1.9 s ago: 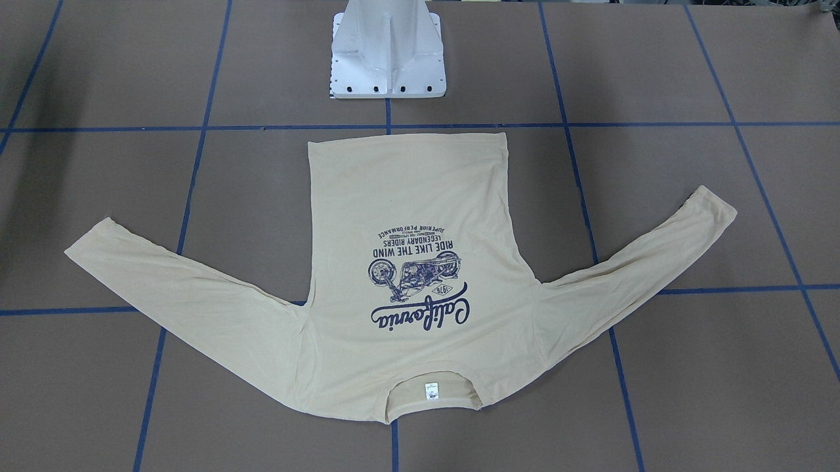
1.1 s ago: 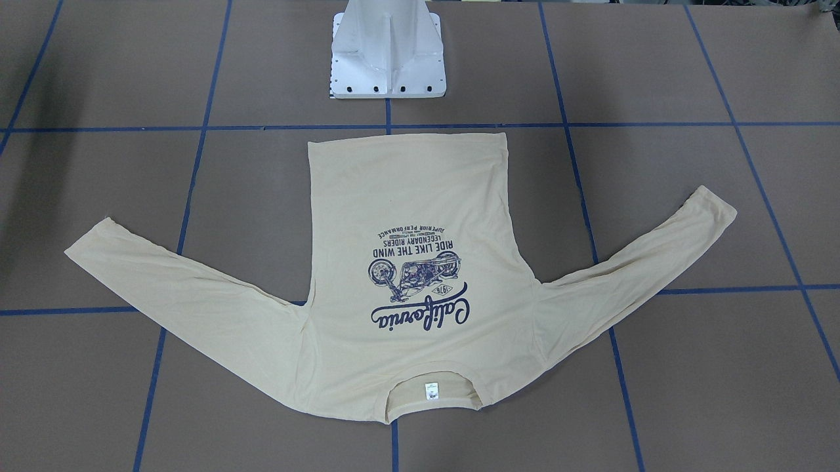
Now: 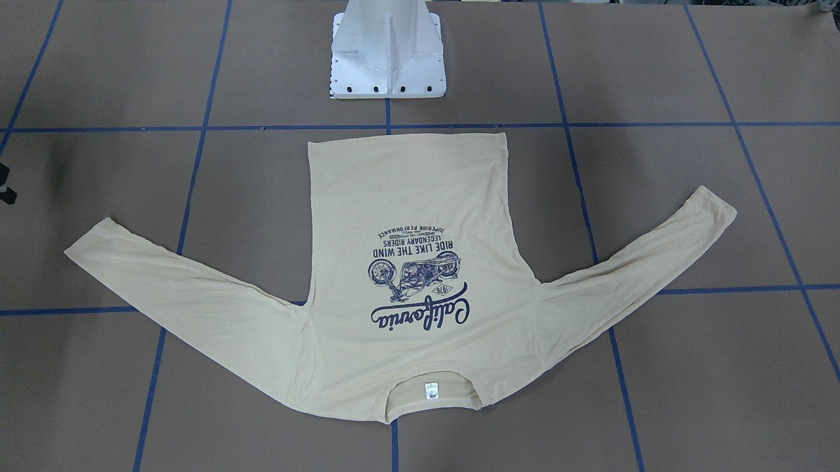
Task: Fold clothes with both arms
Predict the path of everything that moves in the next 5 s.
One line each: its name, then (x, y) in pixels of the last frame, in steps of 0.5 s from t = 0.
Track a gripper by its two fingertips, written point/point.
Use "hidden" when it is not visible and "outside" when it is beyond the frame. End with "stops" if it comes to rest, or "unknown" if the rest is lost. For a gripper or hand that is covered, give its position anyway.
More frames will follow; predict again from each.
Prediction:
robot's right gripper: (3, 195)/outside (74, 240)/(24, 246) (118, 244)/(77, 245) (116, 228)/(81, 228) (121, 228)/(90, 228) (119, 230)/(97, 230) (118, 230)/(100, 230) (119, 228)/(99, 228) (120, 226)/(101, 226) (111, 225)/(110, 225) (116, 220)/(114, 220)

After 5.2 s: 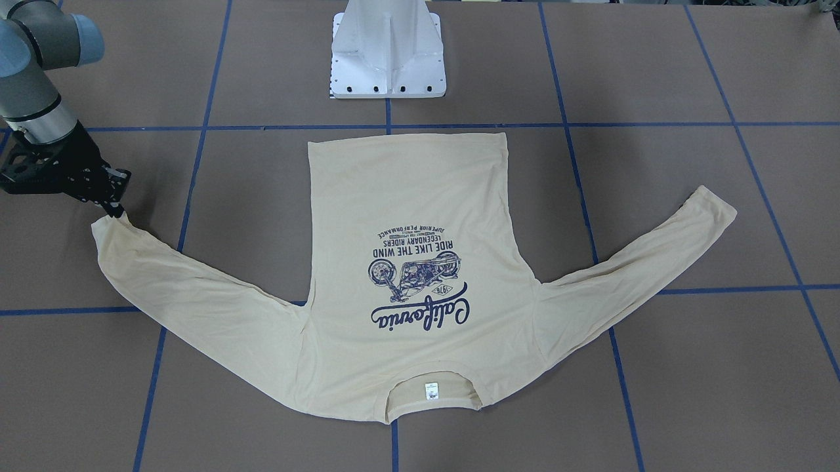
cream long-sleeved shirt: (408, 285) (412, 285) (417, 286) (427, 284) (437, 282) stops
robot's left gripper: outside outside outside outside outside outside outside outside outside/(829, 167) (838, 174)/(785, 161) (815, 180)/(764, 172)
robot's right gripper: (118, 216)/(117, 216) (148, 227)/(147, 227) (236, 243)/(234, 243) (372, 272)/(371, 272) (506, 276)/(505, 276) (545, 254)/(544, 254) (574, 248)/(543, 248) (557, 257)/(498, 254) (413, 265)/(351, 265) (204, 249)/(136, 262) (50, 223)/outside

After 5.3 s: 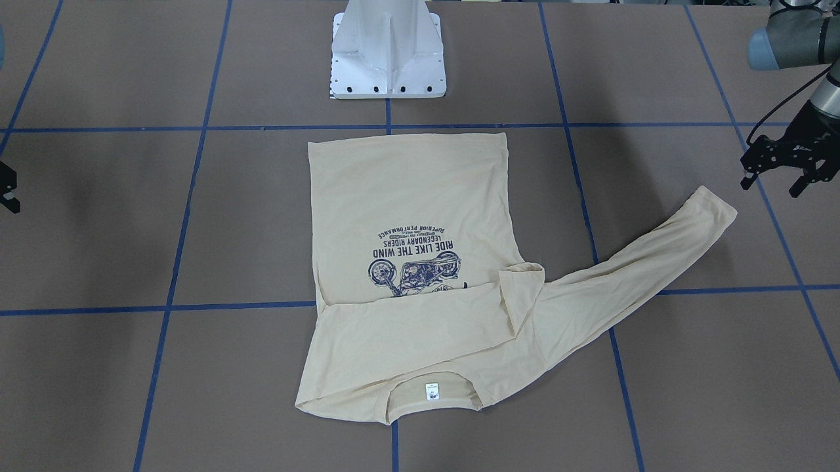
cream long-sleeved shirt: (444, 281) (444, 281) (444, 281) (444, 281) (444, 281) (444, 281) (444, 281) (442, 280) (440, 279) (429, 280) (423, 281)
robot's left gripper: (791, 196)/(746, 189) (757, 214)/(723, 210) (746, 214)/(717, 211) (742, 214)/(717, 212) (739, 215)/(714, 212) (733, 216)/(713, 214) (721, 214)/(719, 214) (700, 199)/(698, 199) (645, 187)/(643, 187) (557, 205)/(555, 205) (427, 253)/(425, 254)

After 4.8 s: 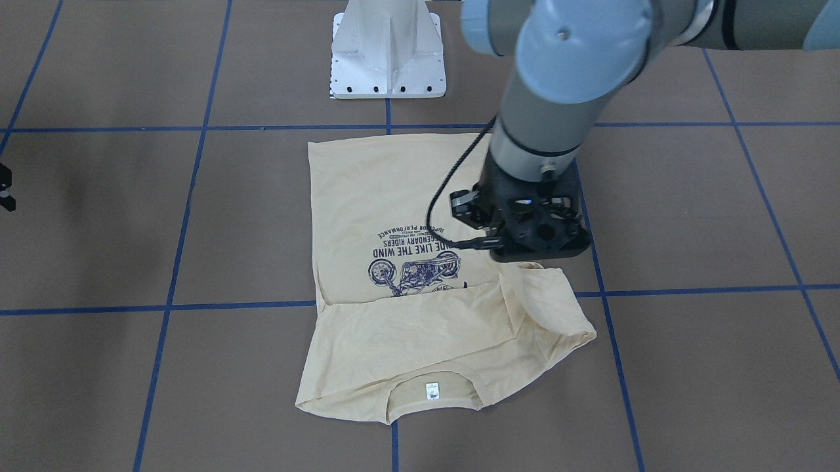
robot's left gripper: (495, 233)/(493, 233) (373, 269)/(371, 269) (331, 287)/(328, 289) (327, 275)/(279, 292) (387, 230)/(333, 234) (488, 184)/(440, 177) (544, 159)/(500, 150) (538, 142)/(500, 137) (519, 141)/(497, 139) (510, 141)/(494, 140) (503, 141)/(495, 140)
robot's right gripper: (11, 207)/outside (11, 208)/outside (12, 208)/outside (15, 209)/outside (90, 205)/(31, 218) (212, 162)/(162, 171) (277, 127)/(232, 131) (285, 120)/(241, 123) stops

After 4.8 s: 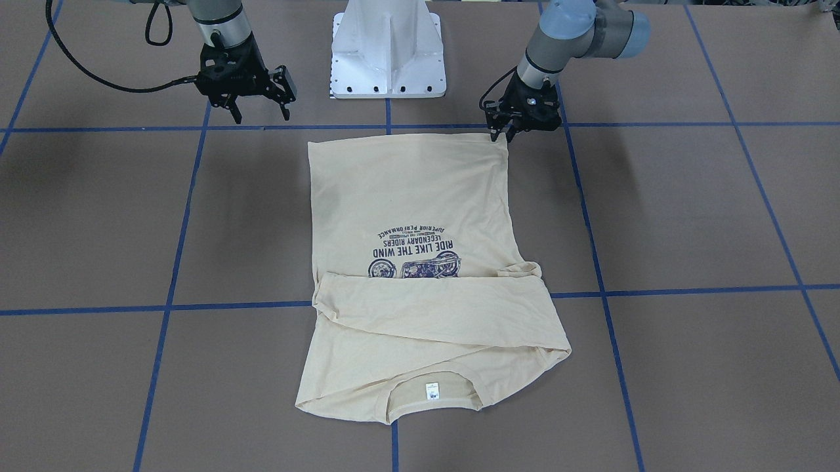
cream long-sleeved shirt: (421, 281) (421, 281) (421, 281) (421, 281) (421, 281) (421, 281) (421, 281) (421, 281) (421, 281) (420, 267) (414, 219)
robot's left gripper: (506, 142)/(493, 141) (500, 139)/(499, 139) (500, 136)/(500, 136) (500, 135)/(499, 135) (499, 135)/(499, 135) (499, 135)/(499, 135) (499, 134)/(498, 134) (499, 134)/(498, 134) (498, 134)/(498, 134) (495, 125)/(495, 125) (482, 68)/(481, 68)
robot's right gripper: (287, 119)/(243, 123) (287, 119)/(243, 123) (306, 126)/(263, 128) (322, 133)/(287, 134) (318, 141)/(294, 142) (323, 146)/(304, 147) (323, 150)/(305, 150) (320, 150)/(306, 151) (317, 150)/(309, 151) (311, 147)/(310, 147) (291, 96)/(290, 96)

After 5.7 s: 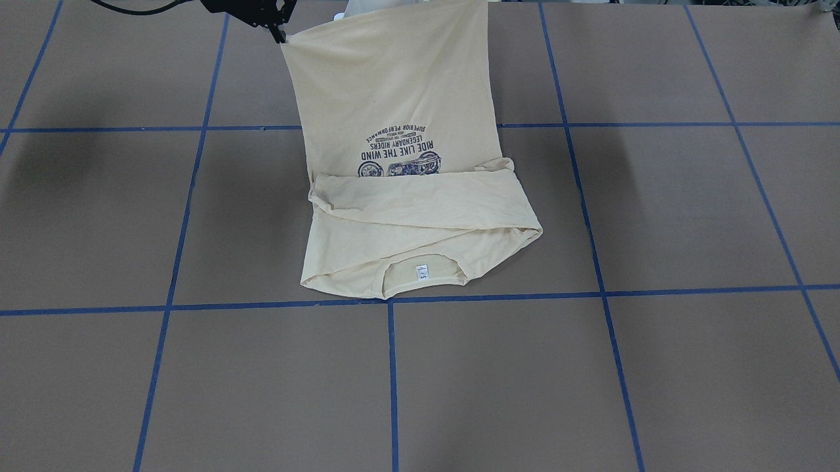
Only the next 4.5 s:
cream long-sleeved shirt: (407, 152) (413, 184) (416, 208) (415, 216) stops
robot's left gripper: outside (491, 64)/(490, 64) (506, 113)/(505, 113) (518, 164)/(517, 164) (528, 212)/(527, 212) (534, 232)/(533, 232) (554, 220)/(525, 217) (557, 175)/(513, 167) (523, 150)/(484, 144) (513, 151)/(480, 145)
robot's right gripper: (284, 38)/(283, 38) (301, 112)/(300, 112) (302, 145)/(301, 145) (306, 190)/(305, 190) (312, 247)/(311, 247) (312, 259)/(309, 259) (331, 262)/(292, 260) (319, 258)/(269, 258) (314, 259)/(264, 259) (311, 258)/(261, 259)

